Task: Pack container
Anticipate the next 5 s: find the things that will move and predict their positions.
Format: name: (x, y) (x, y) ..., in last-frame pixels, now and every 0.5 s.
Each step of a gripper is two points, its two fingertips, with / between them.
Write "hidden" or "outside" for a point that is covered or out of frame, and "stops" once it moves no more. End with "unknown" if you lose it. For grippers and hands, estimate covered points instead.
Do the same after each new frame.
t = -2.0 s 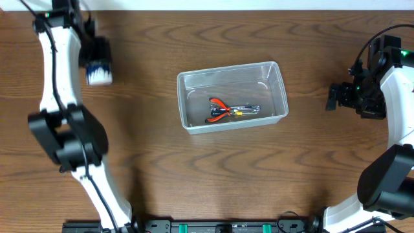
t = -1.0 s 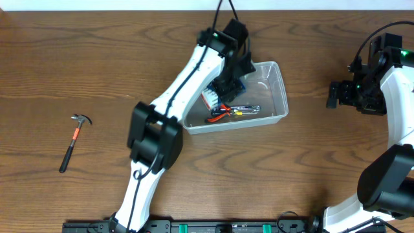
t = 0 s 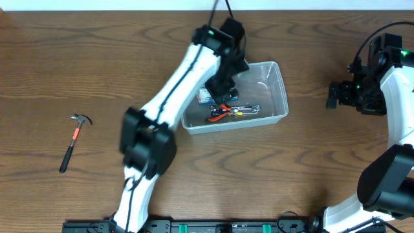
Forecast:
robot's left gripper: (206, 73)/(221, 99) (54, 73)/(96, 65) (58, 110)/(85, 87) (73, 134)/(93, 111) (78, 133)/(97, 111) (68, 125)/(89, 103) (70, 133)/(90, 112) (71, 132)/(91, 111) (74, 129)/(89, 112) (76, 126)/(87, 114) (79, 124)/(85, 117)

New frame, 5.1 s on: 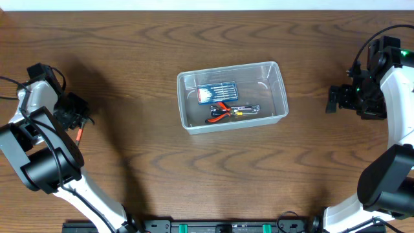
small hammer with orange and black handle: (78, 142) (76, 142) (75, 142) (76, 143) (115, 115) (163, 85) (202, 83) (218, 87) (224, 86) (231, 85) (231, 85)
robot's left gripper: (79, 124)/(85, 117) (81, 121)/(83, 118) (81, 121)/(83, 119) (84, 124)/(87, 122) (101, 83)/(105, 81) (189, 75)/(193, 75) (239, 83)/(242, 85) (247, 80)/(250, 81) (236, 83)/(240, 83) (225, 85)/(241, 87) (197, 66)/(220, 69)
robot's right gripper: (327, 111)/(361, 117) (327, 111)/(361, 117) (328, 111)/(363, 117) (329, 111)/(363, 117) (329, 111)/(363, 117) (356, 115)/(389, 131) (364, 118)/(395, 137) (363, 119)/(395, 138) (363, 119)/(395, 138) (363, 119)/(395, 138) (345, 110)/(370, 120)

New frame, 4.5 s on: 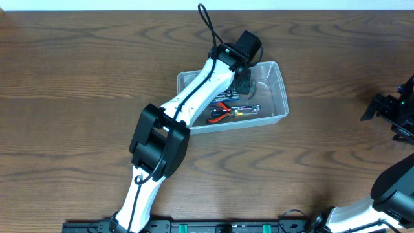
robot's left gripper: (225, 85)/(241, 87) (190, 64)/(214, 67) (126, 79)/(151, 71) (134, 101)/(157, 94) (140, 96)/(162, 89) (146, 93)/(168, 87) (150, 98)/(171, 92) (152, 95)/(173, 90) (153, 91)/(174, 86) (153, 89)/(174, 84) (133, 91)/(161, 84)
robot's right gripper: (363, 119)/(395, 138) (341, 109)/(365, 118) (318, 97)/(319, 97) (312, 98)/(312, 98) (300, 106)/(300, 106) (290, 107)/(290, 107) (287, 110)/(287, 110) (287, 111)/(287, 111) (286, 113)/(286, 113) (284, 113)/(285, 113) (284, 104)/(311, 98)

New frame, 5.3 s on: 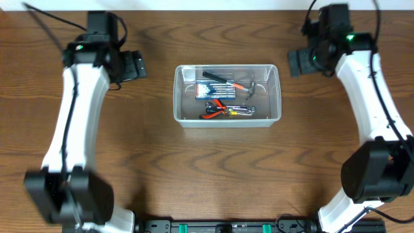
robot's left gripper: (103, 75)/(136, 70) (85, 94)/(126, 88) (89, 140)/(131, 137) (88, 141)/(130, 139) (88, 141)/(130, 139) (88, 141)/(130, 139) (88, 141)/(130, 139) (88, 141)/(130, 139) (88, 141)/(130, 139) (91, 150)/(132, 149) (92, 131)/(133, 130)
robot's right gripper: (292, 65)/(325, 59) (321, 61)/(361, 62) (305, 134)/(342, 138) (309, 135)/(347, 141) (313, 136)/(352, 143) (319, 142)/(361, 142) (290, 134)/(326, 126) stops

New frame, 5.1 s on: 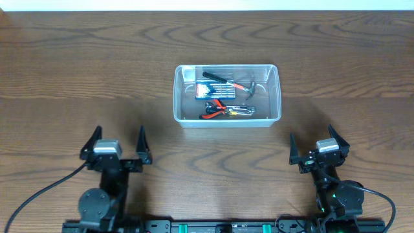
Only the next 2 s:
robot's left gripper: (101, 125)/(141, 125) (117, 130)/(152, 132) stops

